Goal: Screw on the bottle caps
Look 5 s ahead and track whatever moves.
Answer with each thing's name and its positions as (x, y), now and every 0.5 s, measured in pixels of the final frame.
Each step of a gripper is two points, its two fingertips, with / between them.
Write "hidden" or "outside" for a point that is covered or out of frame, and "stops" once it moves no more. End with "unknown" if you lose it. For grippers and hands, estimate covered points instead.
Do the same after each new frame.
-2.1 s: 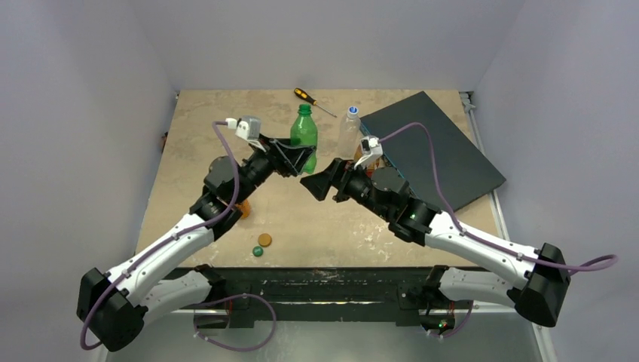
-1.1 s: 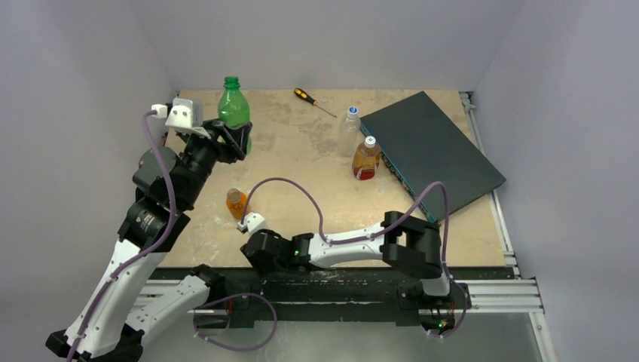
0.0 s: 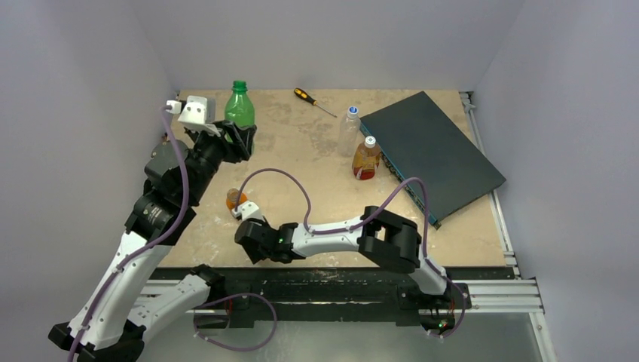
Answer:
green plastic bottle: (240, 119) (241, 118) (247, 121) (266, 144) (290, 177) (300, 190) (302, 193) (305, 196) (306, 198) stops
green bottle cap: hidden hidden hidden hidden (341, 171) (335, 175) (327, 180) stops
robot's left gripper: (231, 121)/(253, 125) (232, 120)/(254, 124) (233, 120)/(255, 124) (272, 150)/(287, 163) (291, 177)/(298, 197) (299, 183)/(304, 203) (301, 187)/(305, 206) (304, 191)/(307, 209) (306, 194)/(309, 210) (307, 193)/(310, 210) (309, 191)/(313, 207)
robot's right gripper: (252, 250)/(264, 242) (253, 250)/(264, 242) (265, 249)/(272, 244) (327, 176)/(334, 174) (343, 170)/(344, 168) (331, 177)/(331, 175) (326, 177)/(326, 175) stops

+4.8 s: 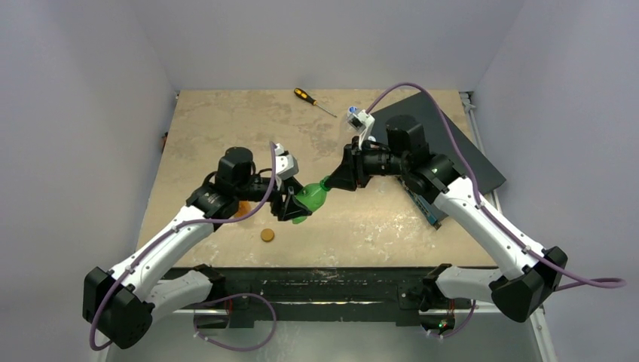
green plastic bottle: (309, 198) (314, 196) (319, 193) (321, 189) (322, 188) (321, 188) (316, 186) (309, 183) (308, 184) (308, 185) (296, 182)
green bottle cap: (326, 183) hidden hidden hidden hidden hidden (383, 229) hidden hidden (308, 47) (239, 94)
robot's left gripper: (308, 193)/(312, 209) (313, 189)/(317, 204) (315, 187)/(325, 202) (318, 179)/(330, 193) (321, 181)/(332, 195) (323, 181)/(333, 195) (317, 183)/(329, 195) (303, 182)/(317, 192) (301, 183)/(316, 192) (302, 183)/(316, 192) (291, 184)/(306, 191)
robot's right gripper: (325, 184)/(329, 179) (325, 178)/(331, 173) (328, 175)/(335, 173) (329, 167)/(338, 166) (327, 170)/(340, 168) (325, 175)/(345, 172) (334, 175)/(355, 173) (378, 234)/(393, 236) (377, 226)/(392, 229) (358, 210)/(358, 210) (354, 202)/(358, 203)

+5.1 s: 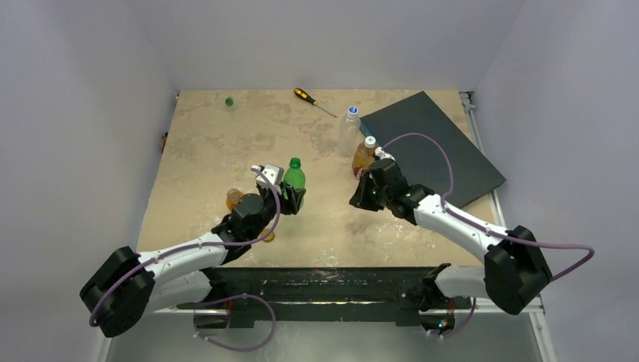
green plastic bottle: (295, 182) (243, 144) hidden hidden hidden hidden hidden hidden hidden (270, 149) (291, 173)
green bottle cap: (229, 101) (196, 144) hidden hidden hidden hidden hidden hidden hidden (281, 151) (319, 150)
robot's left gripper: (287, 182)/(303, 188) (248, 137)/(268, 136) (181, 152)/(197, 143) (148, 167)/(161, 155) (150, 154)/(163, 144) (167, 157)/(179, 145) (178, 162)/(191, 150) (156, 170)/(171, 162) (180, 169)/(196, 167) (275, 144)/(290, 150) (301, 172)/(313, 181)
robot's right gripper: (351, 201)/(356, 202) (329, 203)/(338, 203) (309, 191)/(318, 190) (304, 195)/(311, 194) (304, 198)/(310, 196) (305, 202)/(311, 200) (308, 202)/(314, 201) (304, 203)/(310, 201) (305, 205)/(310, 203) (312, 203)/(318, 201) (329, 188)/(338, 187)

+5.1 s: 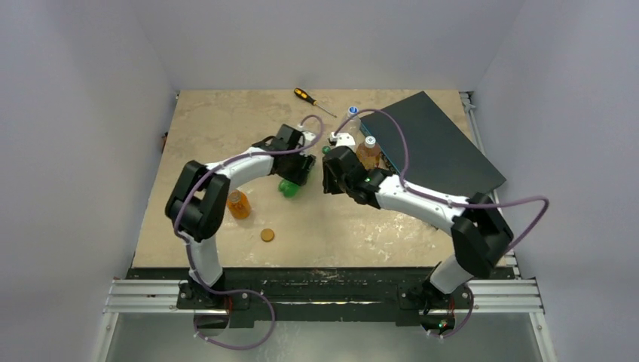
green plastic bottle: (296, 178) (272, 143) (271, 146) (272, 147) (280, 153) (288, 159) (296, 165) (302, 182) (305, 186) (308, 190) (309, 192)
green bottle cap: (326, 150) hidden hidden hidden hidden hidden (348, 147) (336, 165) (332, 171) (327, 176) (327, 178)
clear plastic bottle: (348, 132) (349, 131) (356, 128) (356, 121) (337, 117) (318, 114) (298, 110) stops
robot's left gripper: (289, 175)/(303, 182) (265, 144)/(282, 147) (264, 147)/(281, 150) (267, 149)/(283, 152) (269, 151)/(285, 154) (273, 162)/(288, 168) (289, 162)/(300, 176) (299, 177)/(306, 195) (304, 180)/(309, 198) (306, 186)/(311, 203) (308, 190)/(313, 205)
robot's right gripper: (325, 182)/(334, 181) (313, 154)/(328, 153) (323, 145)/(337, 145) (323, 146)/(334, 146) (322, 148)/(331, 148) (324, 156)/(332, 156) (346, 143)/(352, 144) (336, 162)/(338, 162) (329, 168)/(331, 167) (327, 174)/(330, 173) (327, 176)/(331, 174)

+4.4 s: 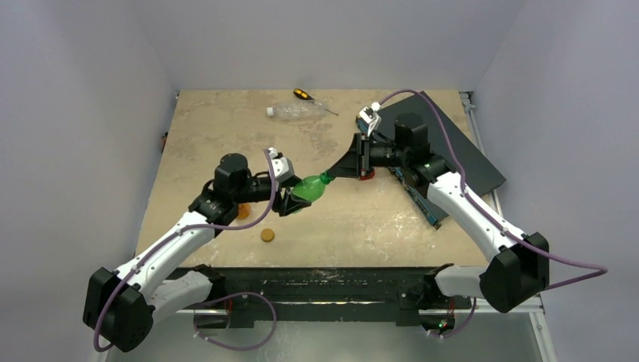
green plastic bottle: (308, 190) (309, 191) (310, 193) (315, 193) (320, 195) (324, 195) (327, 195) (329, 196) (324, 191) (311, 185) (303, 180)
green bottle cap: (327, 176) (327, 177) (327, 179) (331, 181) (335, 183) (337, 182) (337, 180) (338, 181) hidden (343, 184) hidden
robot's left gripper: (306, 185)/(311, 202) (308, 190)/(312, 205) (308, 189)/(315, 204) (310, 190)/(320, 206) (314, 189)/(326, 204) (316, 188)/(329, 201) (322, 185)/(336, 198) (327, 186)/(340, 200) (324, 184)/(337, 196) (307, 181)/(321, 191) (290, 173)/(305, 179)
robot's right gripper: (327, 173)/(330, 172) (328, 176)/(331, 174) (327, 176)/(331, 174) (331, 179)/(337, 180) (335, 179)/(343, 182) (334, 176)/(342, 178) (327, 169)/(341, 171) (325, 170)/(344, 173) (327, 163)/(348, 167) (354, 165)/(373, 169) (345, 188)/(357, 188)

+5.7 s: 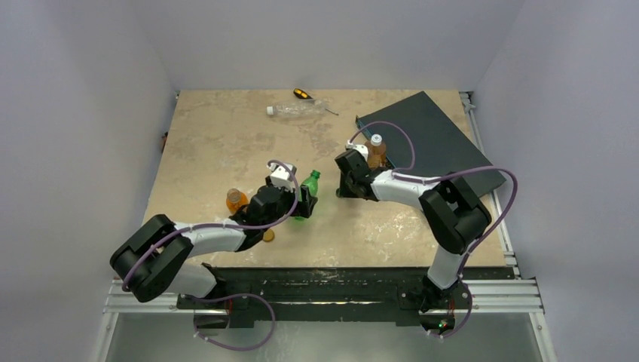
green plastic bottle: (308, 195) (310, 186) (310, 184) (310, 185) (309, 185) (307, 185) (305, 185) stops
green bottle cap: (339, 193) (341, 176) (338, 172) (334, 172) (330, 171) (328, 169) (332, 152) hidden hidden (347, 218) (347, 218)
robot's left gripper: (293, 191)/(316, 198) (299, 175)/(321, 186) (317, 161)/(329, 187) (330, 161)/(337, 187) (329, 161)/(336, 182) (329, 165)/(332, 174) (334, 149)/(339, 156) (342, 215)/(348, 220) (332, 199)/(352, 219) (295, 161)/(320, 175) (295, 181)/(312, 193)
robot's right gripper: (345, 191)/(345, 191) (346, 174)/(346, 174) (336, 168)/(336, 168) (331, 173)/(331, 173) (329, 170)/(329, 170) (327, 169)/(327, 170) (345, 153)/(353, 159) (379, 180)/(394, 186) (379, 185)/(398, 191) (360, 198)/(379, 200) (353, 207)/(371, 206)

